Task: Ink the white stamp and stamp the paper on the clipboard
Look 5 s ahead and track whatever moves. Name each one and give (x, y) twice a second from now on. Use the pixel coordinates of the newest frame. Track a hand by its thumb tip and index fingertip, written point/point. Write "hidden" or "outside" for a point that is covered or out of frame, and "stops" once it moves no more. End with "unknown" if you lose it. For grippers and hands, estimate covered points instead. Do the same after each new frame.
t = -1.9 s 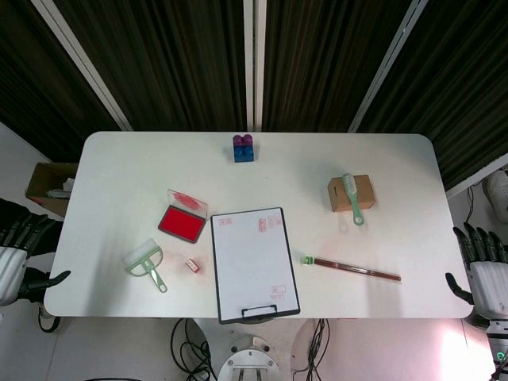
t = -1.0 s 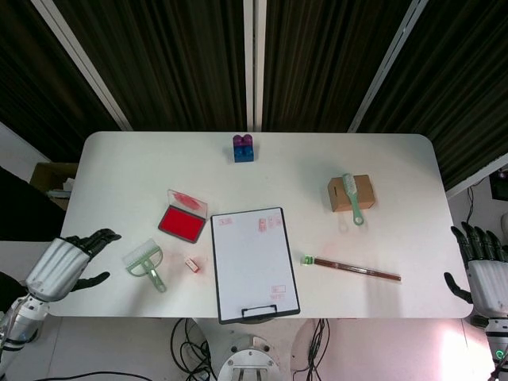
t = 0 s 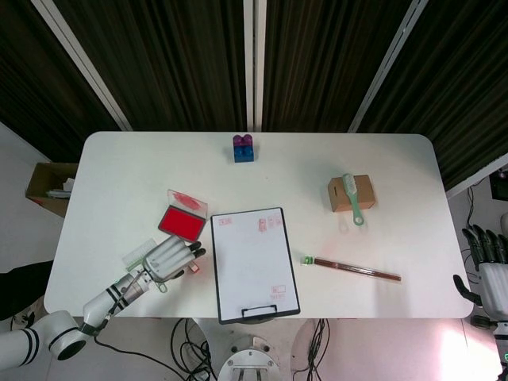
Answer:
small white stamp: (192, 265) (192, 265) (192, 265) (192, 265) (191, 263) (191, 249) (194, 228) (194, 218) (189, 219) stops
left robot hand: (183, 271)/(205, 252) (188, 271)/(206, 255) (192, 271)/(206, 257) (192, 270)/(203, 258) (193, 268)/(200, 259) (193, 254)/(197, 245) (196, 231)/(198, 222) (196, 222)/(198, 213) stops

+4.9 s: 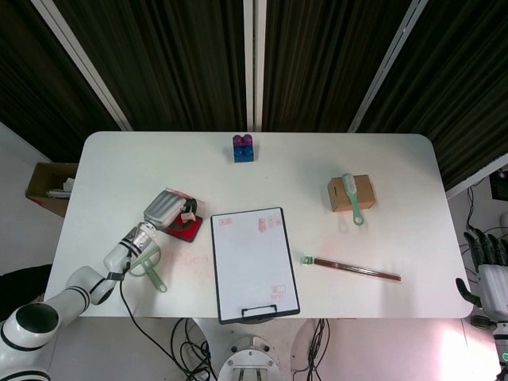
small white stamp: (187, 217) (193, 221) (211, 223) (227, 225) (228, 225) (228, 225) (227, 225) (228, 221) (197, 230) (176, 248) (179, 256)
left robot hand: (191, 221)/(193, 212) (196, 225)/(198, 217) (215, 227)/(217, 218) (231, 228)/(233, 219) (233, 228)/(234, 219) (232, 229)/(234, 220) (231, 229)/(233, 219) (232, 225)/(234, 217) (201, 234)/(201, 225) (180, 252)/(180, 243) (183, 260)/(184, 251)
right robot hand: (458, 279)/(464, 233) (456, 279)/(464, 233) (461, 279)/(469, 233) (465, 279)/(474, 234) (466, 279)/(476, 234) (465, 280)/(475, 235) (465, 280)/(475, 235) (468, 280)/(477, 234) (463, 279)/(471, 234) (456, 279)/(462, 235) (456, 280)/(461, 235)

